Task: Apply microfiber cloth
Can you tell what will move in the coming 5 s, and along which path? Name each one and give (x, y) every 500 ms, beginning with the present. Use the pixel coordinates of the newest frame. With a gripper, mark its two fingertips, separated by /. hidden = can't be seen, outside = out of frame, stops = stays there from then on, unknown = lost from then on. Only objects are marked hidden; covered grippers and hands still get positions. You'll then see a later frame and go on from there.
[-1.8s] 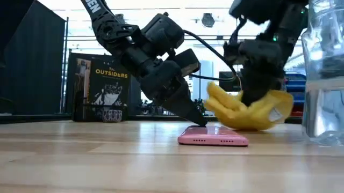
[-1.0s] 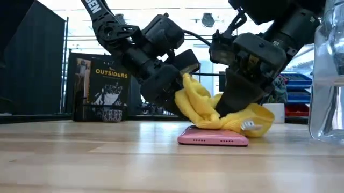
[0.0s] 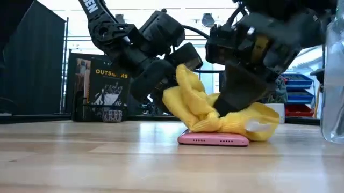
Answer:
yellow microfiber cloth: (218, 112) (213, 112) (204, 104) (193, 105) (200, 108) (206, 109) (230, 107) (238, 103) (246, 100) (245, 107) (231, 103)
pink smartphone: (212, 136) (207, 134) (207, 134) (208, 134) (220, 135) (222, 135) (225, 135) (226, 135) (228, 135) (226, 135) (225, 135)
clear plastic bottle: (337, 77) (341, 80) (343, 84) (343, 86) (343, 86) (343, 86) (343, 86) hidden hidden hidden hidden
right gripper: (218, 117)/(213, 111) (212, 117)/(207, 110) (204, 106)/(200, 100) (194, 110)/(190, 103) (210, 113)/(205, 105) (213, 114)/(208, 107) (250, 111)/(244, 104) (256, 104)/(249, 97) (261, 96)/(255, 91) (256, 107)/(249, 99) (241, 103)/(235, 94)

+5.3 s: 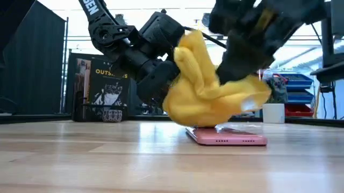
yellow microfiber cloth: (211, 91) (207, 110) (244, 107) (242, 110) (254, 109) (267, 109) (260, 100) (231, 90) (223, 100) (215, 110) (208, 116)
pink smartphone: (225, 135) (225, 135) (223, 135) (221, 135) (221, 135) (220, 135) (218, 134) (215, 134) (214, 133) stops
left gripper: (205, 126)/(208, 123) (206, 126)/(209, 123) (207, 126)/(211, 123) (208, 126)/(211, 123) (209, 126)/(212, 124) (210, 126)/(213, 124) (204, 113)/(207, 110) (198, 93)/(201, 89) (205, 108)/(209, 105) (213, 123)/(216, 120) (215, 130)/(219, 126)
right gripper: (222, 86)/(217, 79) (228, 109)/(222, 102) (275, 116)/(267, 107) (277, 116)/(269, 108) (286, 112)/(278, 104) (295, 108)/(287, 101) (277, 98)/(271, 92) (230, 89)/(226, 84) (220, 99)/(217, 95) (211, 110)/(208, 107) (204, 116)/(201, 113)

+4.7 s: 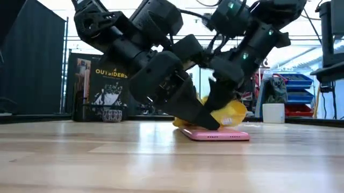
yellow microfiber cloth: (212, 114) (206, 117) (205, 113) (199, 117) (221, 104) (232, 107) (261, 116) (252, 114) (251, 113) (247, 107) (254, 114)
left gripper: (216, 129)/(219, 126) (214, 130)/(219, 127) (216, 130)/(219, 127) (215, 130)/(218, 126) (217, 129)/(221, 126) (199, 98)/(202, 95) (164, 96)/(168, 94) (159, 114)/(163, 112) (163, 120)/(167, 117) stops
right gripper: (207, 114)/(204, 111) (202, 117)/(198, 114) (199, 108)/(196, 104) (196, 115)/(193, 112) (222, 103)/(219, 100) (230, 103)/(227, 100) (255, 111)/(252, 109) (238, 106)/(223, 94) (243, 96)/(216, 78) (228, 74)/(207, 51) (256, 97)/(238, 89)

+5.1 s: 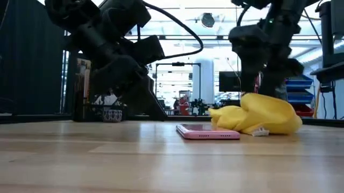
yellow microfiber cloth: (256, 116) (256, 116) (272, 117) (287, 117) stops
pink smartphone: (207, 131) (207, 131) (207, 131) (207, 131) (212, 125) (217, 119) (217, 115) (216, 105) (210, 110) (207, 118) (208, 127)
left gripper: (163, 120)/(167, 117) (163, 120)/(167, 117) (163, 121)/(167, 117) (162, 121)/(166, 118) (171, 126)/(176, 123) (181, 131)/(185, 128) (179, 133)/(184, 130) (166, 127)/(170, 123) (155, 129)/(160, 125) (150, 131)/(155, 127) (148, 131)/(153, 127)
right gripper: (263, 103)/(246, 100) (226, 101)/(214, 77) (231, 113)/(216, 95) (237, 124)/(217, 112) (225, 119)/(203, 112) (212, 114)/(189, 112) (211, 114)/(197, 118) (218, 110)/(213, 113) (214, 114)/(211, 118) (210, 119)/(210, 124) (208, 121)/(213, 127)

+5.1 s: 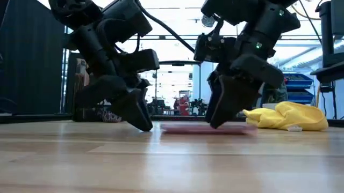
yellow microfiber cloth: (287, 117) (287, 117) (284, 117) (272, 114) (259, 111) (220, 103) (215, 107) (223, 112) (223, 105) (230, 86) (240, 91)
pink smartphone: (208, 128) (208, 129) (208, 130) (209, 130) (209, 130) (210, 130) (214, 130) (226, 130) (235, 130) stops
left gripper: (147, 131)/(152, 127) (147, 131)/(152, 127) (149, 131)/(154, 127) (160, 129)/(164, 125) (170, 126)/(174, 123) (172, 126)/(176, 123) (172, 126)/(176, 123) (173, 121)/(177, 118) (182, 114)/(186, 111) (205, 112)/(209, 109) (203, 119)/(207, 116)
right gripper: (208, 122)/(214, 128) (241, 115)/(245, 118) (267, 109)/(269, 110) (260, 107)/(263, 109) (253, 106)/(256, 108) (215, 90)/(219, 93) (212, 101)/(215, 105) (218, 111)/(221, 114) (216, 99)/(220, 103) (224, 71)/(228, 75) (233, 76)/(237, 79)

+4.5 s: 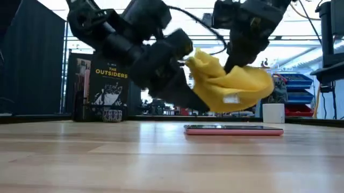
yellow microfiber cloth: (230, 86) (240, 91) (250, 97) (238, 105) (289, 110) (248, 111) (291, 116) (287, 112) (278, 114) (260, 105) (230, 87)
pink smartphone: (233, 130) (234, 130) (235, 130) (235, 130) (237, 130) (237, 130) (239, 131) (231, 131) (223, 131) (223, 132) (225, 134)
left gripper: (205, 112)/(209, 109) (203, 119)/(207, 116) (200, 127)/(204, 123) (199, 128)/(204, 124) (199, 128)/(204, 124) (199, 128)/(204, 124) (199, 128)/(204, 124) (198, 109)/(202, 107) (192, 117)/(196, 114) (194, 123)/(199, 119) (205, 110)/(209, 107)
right gripper: (224, 71)/(228, 75) (233, 76)/(237, 79) (243, 80)/(246, 83) (236, 98)/(239, 101) (288, 104)/(292, 108) (244, 109)/(248, 112) (290, 114)/(294, 118) (283, 104)/(288, 108) (274, 111)/(281, 115) (257, 100)/(263, 105) (227, 72)/(231, 77)

